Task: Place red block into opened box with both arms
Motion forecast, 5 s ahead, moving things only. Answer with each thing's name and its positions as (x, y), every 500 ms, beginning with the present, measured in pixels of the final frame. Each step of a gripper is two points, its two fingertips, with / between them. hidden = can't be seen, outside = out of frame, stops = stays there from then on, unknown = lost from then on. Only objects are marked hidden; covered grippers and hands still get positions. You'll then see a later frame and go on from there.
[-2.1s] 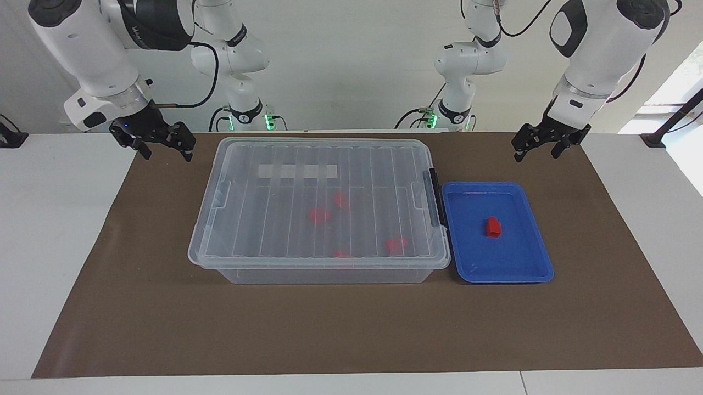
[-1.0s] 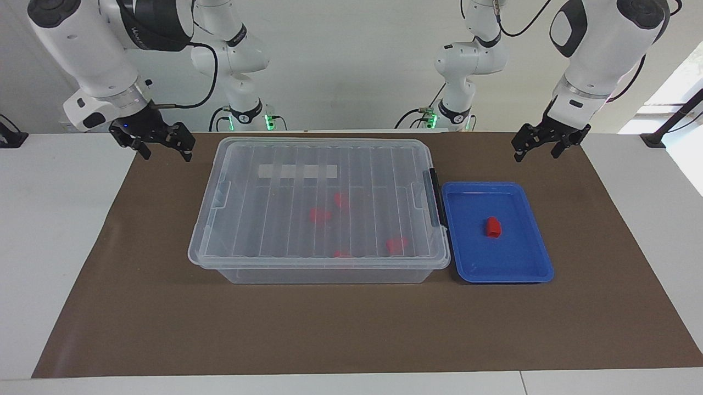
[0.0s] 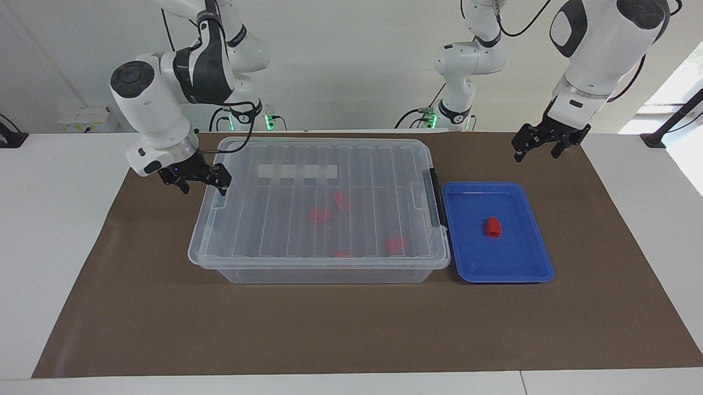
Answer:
clear plastic lid: (320, 201) (320, 201) (314, 201) (303, 201) (287, 200) (271, 199) (260, 198) (248, 197) (240, 196) stops
red block: (493, 227) (493, 227) (493, 227) (493, 227) (493, 227) (493, 227) (494, 223) (507, 204) (465, 192) (413, 193) (391, 202)
robot's left gripper: (521, 158)/(556, 154) (521, 158)/(556, 154) (520, 167)/(553, 163) (503, 202)/(533, 198) (489, 226)/(514, 223) (488, 229)/(500, 228) (488, 225)/(498, 224) (504, 202)/(516, 201) (463, 192)/(475, 190) (399, 189)/(411, 187) (383, 205)/(394, 203)
robot's right gripper: (189, 192)/(223, 194) (191, 194)/(225, 194) (178, 194)/(212, 194) (162, 195)/(197, 194) (144, 196)/(179, 194) (128, 195)/(163, 192) (119, 194)/(155, 190) (109, 193)/(145, 189) (99, 191)/(136, 186) stops

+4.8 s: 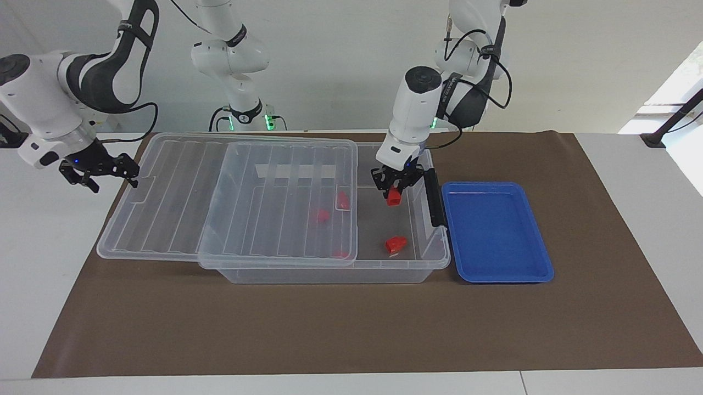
red block: (393, 196) (388, 209) stops
robot's left gripper: (387, 198)/(399, 196) (381, 210)/(392, 209) (380, 212)/(391, 210) (377, 208)/(403, 204) (391, 188)/(421, 182) (426, 169)/(457, 164) (492, 180)/(525, 176) (523, 180)/(557, 175) (525, 174)/(560, 170) stops
robot's right gripper: (97, 190)/(133, 185) (95, 187)/(132, 182) (113, 177)/(153, 173) (131, 167)/(170, 165) (135, 165)/(174, 163) (135, 166)/(174, 164) (134, 165)/(174, 164) (135, 166)/(174, 164) (135, 165)/(174, 164) (125, 176)/(157, 174) (119, 187)/(119, 187)

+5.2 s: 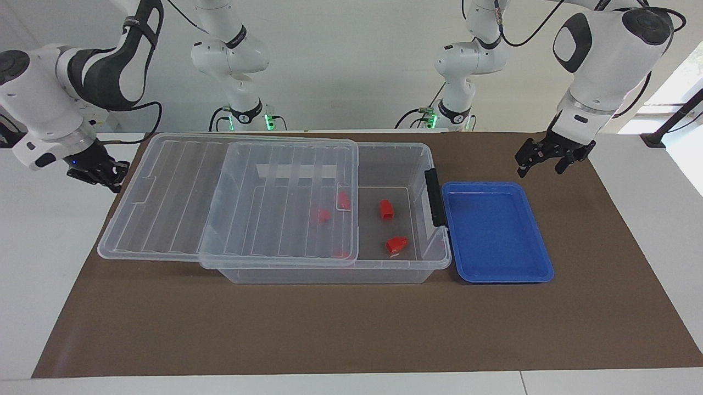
clear plastic lid: (236, 196) (236, 196) (244, 197) (262, 199) (269, 200) (285, 199) (297, 199) (304, 199) (307, 199) stops
robot's right gripper: (116, 189)/(117, 189) (119, 191)/(120, 191) (129, 194)/(129, 194) (145, 198)/(145, 198) (160, 199)/(161, 199) (170, 198)/(171, 198) (181, 198)/(182, 198) (188, 199)/(189, 199) (193, 198)/(193, 198) stops

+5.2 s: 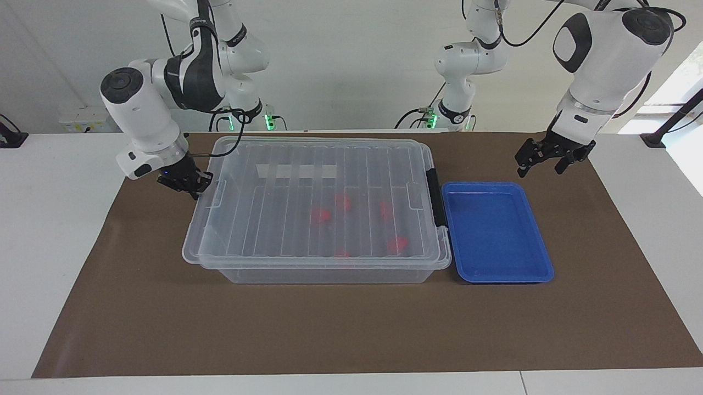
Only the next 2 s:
robot's right gripper: (198, 197)/(198, 197) (179, 179)/(179, 179) (155, 155)/(174, 155) (139, 150)/(178, 152) (139, 151)/(177, 153)

